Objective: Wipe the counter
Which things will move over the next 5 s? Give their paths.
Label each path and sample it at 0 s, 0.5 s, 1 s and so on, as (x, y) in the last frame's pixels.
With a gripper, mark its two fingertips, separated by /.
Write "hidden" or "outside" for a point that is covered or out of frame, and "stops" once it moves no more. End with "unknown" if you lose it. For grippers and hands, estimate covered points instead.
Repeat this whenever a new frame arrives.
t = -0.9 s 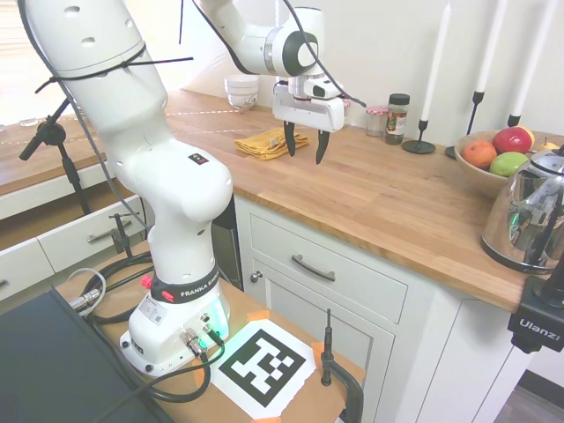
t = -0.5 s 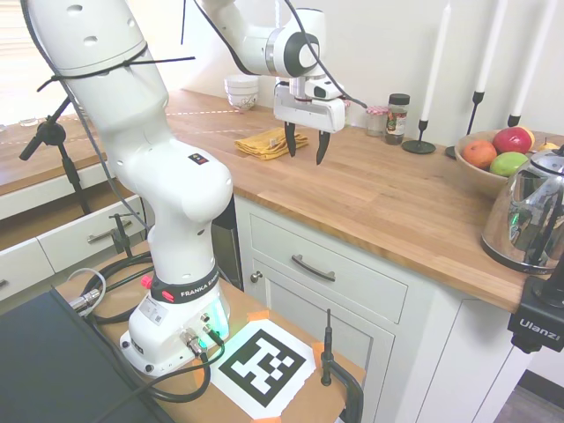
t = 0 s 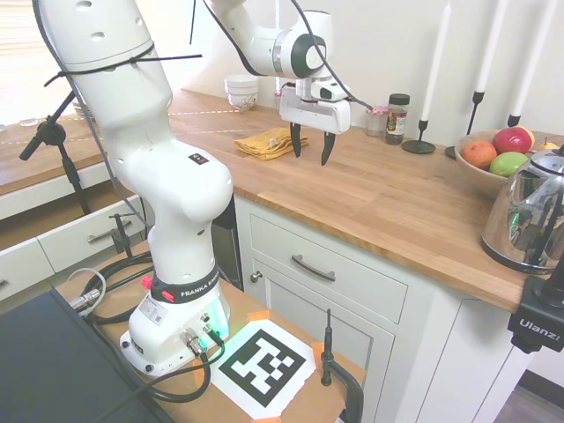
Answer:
folded yellow cloth: (271, 143) (271, 143) (271, 143) (271, 143) (274, 143) (277, 143) (285, 143) (293, 144) (315, 148) (352, 155) (369, 162)
gripper: (323, 161)/(300, 153) (309, 149)/(287, 144) (298, 137)/(276, 133) (292, 140)/(271, 137) (296, 145)/(276, 143) (298, 145)/(279, 143) (299, 144)/(288, 143) (298, 143)/(296, 143) (318, 147)/(318, 147) (362, 157)/(362, 157) (395, 172)/(395, 172)

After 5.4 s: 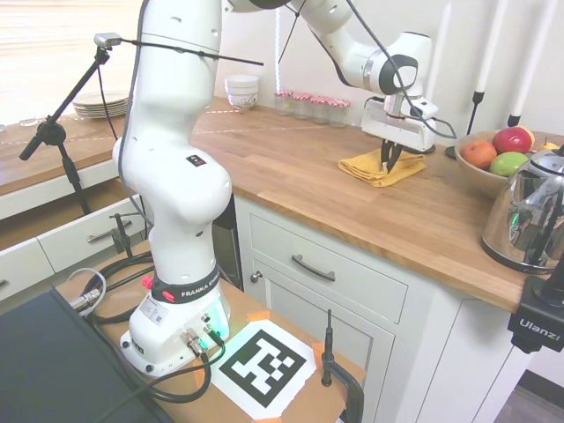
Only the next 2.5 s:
folded yellow cloth: (382, 167) (335, 154) (295, 144) (285, 142) stops
gripper: (386, 169)/(386, 169) (335, 152)/(335, 152) (294, 144)/(294, 144) (288, 143)/(288, 143) (291, 143)/(287, 143) (293, 142)/(281, 141)

